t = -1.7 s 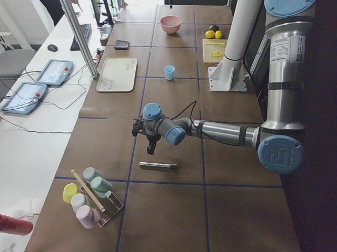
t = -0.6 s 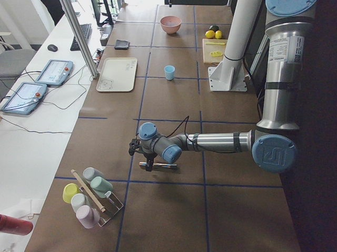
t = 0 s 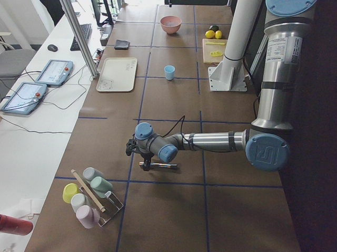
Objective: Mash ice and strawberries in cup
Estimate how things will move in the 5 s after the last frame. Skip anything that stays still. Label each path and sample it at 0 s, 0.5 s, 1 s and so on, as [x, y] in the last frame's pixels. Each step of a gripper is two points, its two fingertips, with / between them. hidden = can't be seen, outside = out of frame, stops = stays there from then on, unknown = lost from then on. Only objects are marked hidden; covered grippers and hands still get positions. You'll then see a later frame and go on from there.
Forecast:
metal muddler with black tip: [158, 165] [158, 165] [158, 165] [159, 165] [155, 146] [154, 118] [157, 89] [160, 61] [162, 54] [163, 52] [164, 52]
robot's left gripper: [148, 169]/[151, 157] [148, 171]/[151, 159] [149, 171]/[151, 163] [151, 171]/[152, 164] [150, 156]/[150, 151] [146, 110]/[147, 105] [156, 70]/[158, 66] [156, 53]/[158, 50] [154, 44]/[157, 42] [155, 44]/[158, 42] [160, 48]/[163, 46]

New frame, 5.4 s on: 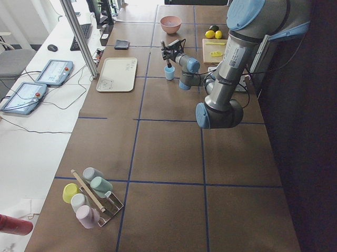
metal muddler with black tip: [166, 55] [168, 57] [169, 58] [169, 54] [165, 53] [159, 53] [152, 57] [143, 79] [147, 111] [153, 137] [161, 160]
robot's left gripper: [162, 50]/[165, 48] [164, 54]/[167, 52] [166, 55]/[169, 53] [166, 49]/[169, 47] [164, 45]/[167, 43] [161, 44]/[164, 42] [146, 52]/[148, 50] [134, 81]/[137, 78] [138, 119]/[140, 115] [154, 156]/[155, 151] [158, 169]/[159, 164]

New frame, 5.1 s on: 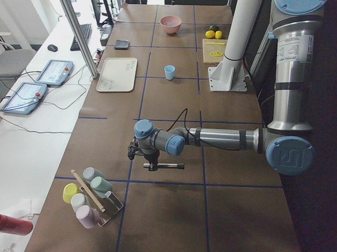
robot's left gripper: [156, 170]/[157, 165] [151, 172]/[152, 167] [150, 172]/[151, 167] [151, 171]/[152, 167] [152, 172]/[153, 166] [149, 168]/[152, 154] [146, 163]/[151, 147] [143, 179]/[149, 161] [154, 190]/[159, 171] [160, 190]/[164, 170] [167, 187]/[169, 168]

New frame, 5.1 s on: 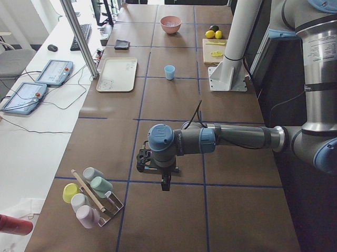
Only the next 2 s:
robot's left gripper: [168, 187]/[169, 167] [168, 184]/[168, 165] [167, 182]/[167, 162] [164, 178]/[166, 159] [163, 173]/[166, 155]

